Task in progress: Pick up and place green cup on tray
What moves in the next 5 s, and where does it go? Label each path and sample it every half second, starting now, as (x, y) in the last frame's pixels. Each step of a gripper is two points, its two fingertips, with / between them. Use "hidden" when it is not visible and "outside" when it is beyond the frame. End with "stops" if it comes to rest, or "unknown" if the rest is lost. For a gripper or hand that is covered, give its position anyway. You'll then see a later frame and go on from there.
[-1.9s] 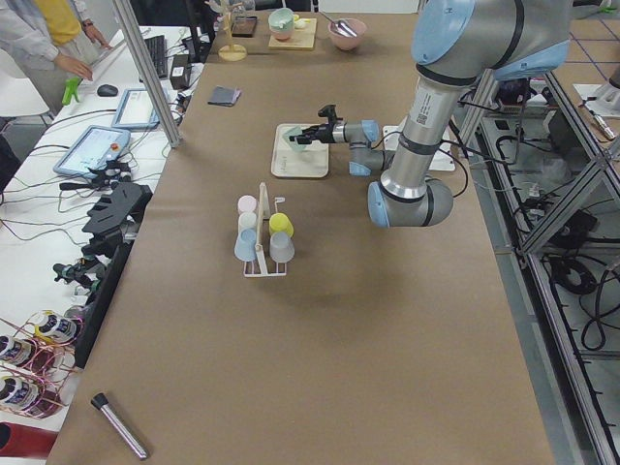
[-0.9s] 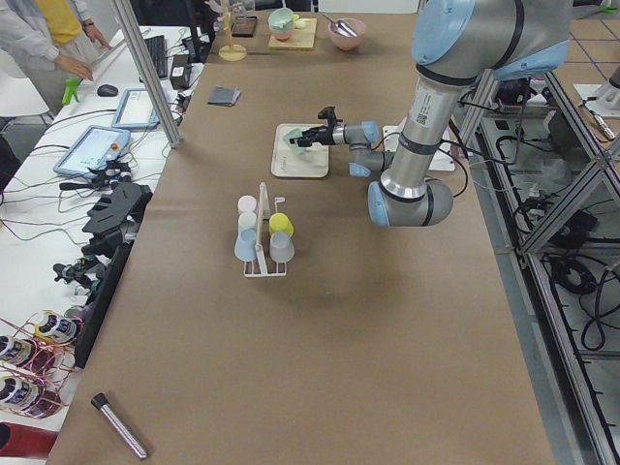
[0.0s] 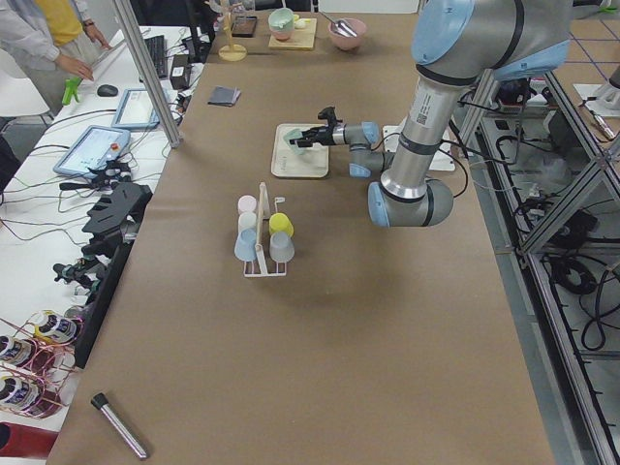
robot's left gripper: (292, 142)/(299, 135) (292, 142)/(300, 135) (292, 142)/(300, 135) (293, 143)/(301, 136) (293, 146)/(301, 138) (294, 140)/(304, 130) (297, 125)/(308, 115) (296, 115)/(309, 105) (276, 106)/(291, 96) (235, 137)/(253, 127) (212, 182)/(233, 167)

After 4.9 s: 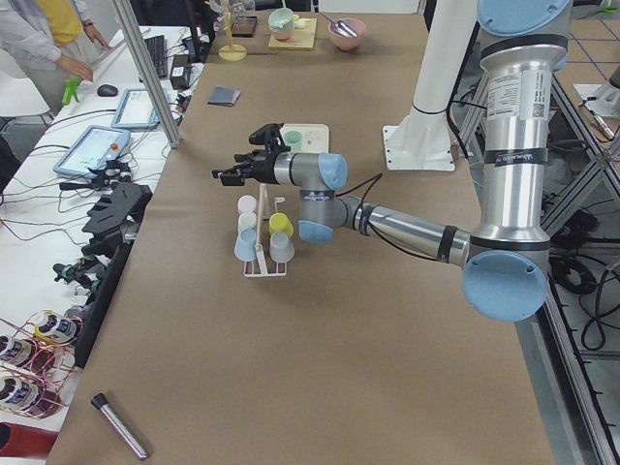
robot's left gripper: (215, 173)/(235, 159) (206, 210)/(227, 190) (202, 245)/(221, 218) (206, 279)/(221, 248) (212, 308)/(224, 274) (208, 308)/(214, 274) (212, 312)/(215, 279) (241, 316)/(242, 282) (274, 321)/(273, 287) (282, 320)/(281, 285) (275, 319)/(276, 285)

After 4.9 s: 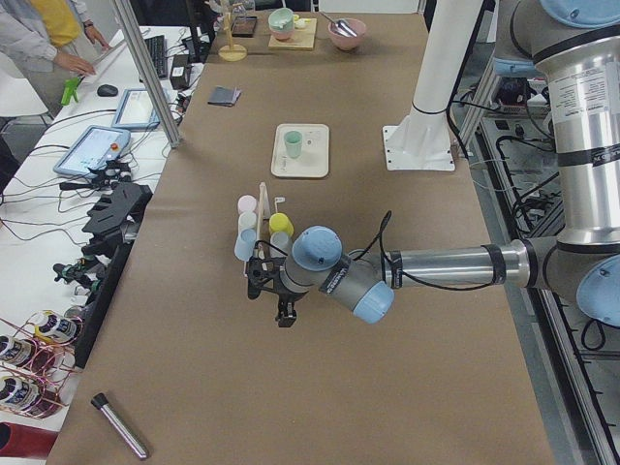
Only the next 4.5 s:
robot's left gripper: (279, 318)/(279, 284) (260, 328)/(263, 295) (260, 330)/(262, 296) (262, 326)/(262, 293) (265, 312)/(264, 279) (266, 305)/(265, 273) (266, 302)/(264, 269) (264, 301)/(262, 268) (265, 303)/(263, 271) (267, 311)/(264, 278)

